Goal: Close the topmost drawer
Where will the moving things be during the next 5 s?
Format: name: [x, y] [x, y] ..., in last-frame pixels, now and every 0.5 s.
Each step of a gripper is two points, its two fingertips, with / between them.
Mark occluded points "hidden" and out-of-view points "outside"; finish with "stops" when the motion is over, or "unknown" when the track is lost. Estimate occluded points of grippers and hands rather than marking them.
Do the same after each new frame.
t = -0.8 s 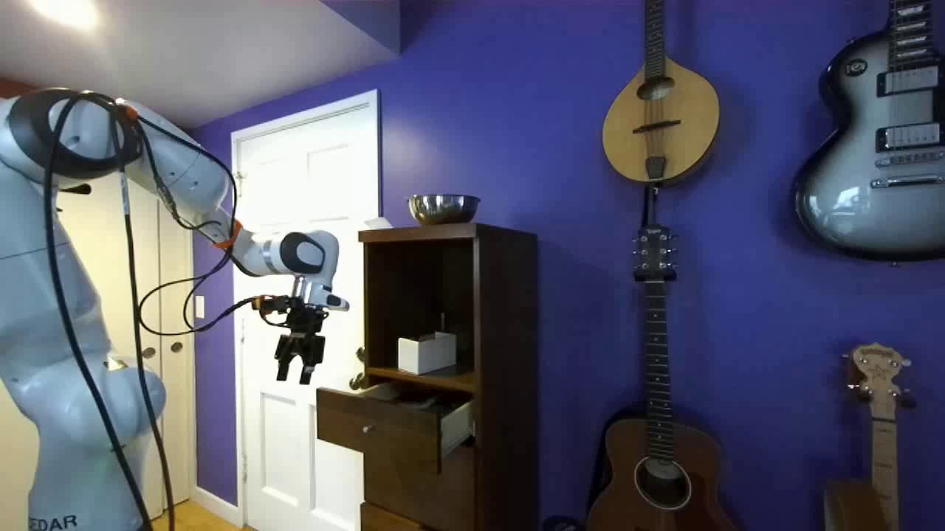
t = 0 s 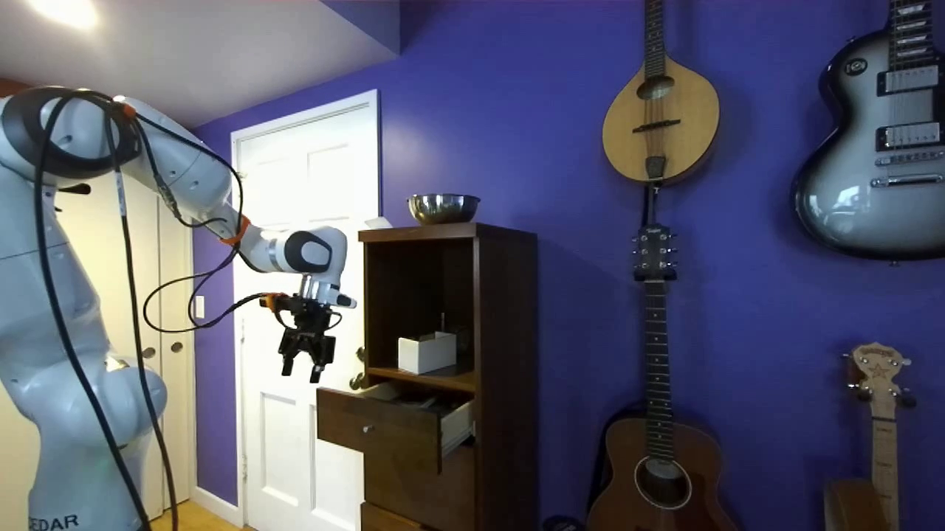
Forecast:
brown wooden drawer: [390, 423] [390, 423] [390, 423] [390, 423] [390, 423] [390, 423] [390, 423] [392, 423] [399, 421] [411, 415] [418, 410]
gripper: [314, 382]/[289, 376] [341, 396]/[319, 383] [355, 401]/[335, 388] [365, 408]/[341, 395] [356, 417]/[330, 403] [382, 409]/[353, 404] [376, 416]/[347, 409] [377, 416]/[349, 407] [389, 408]/[361, 400] [398, 396]/[370, 388] [413, 386]/[385, 378]

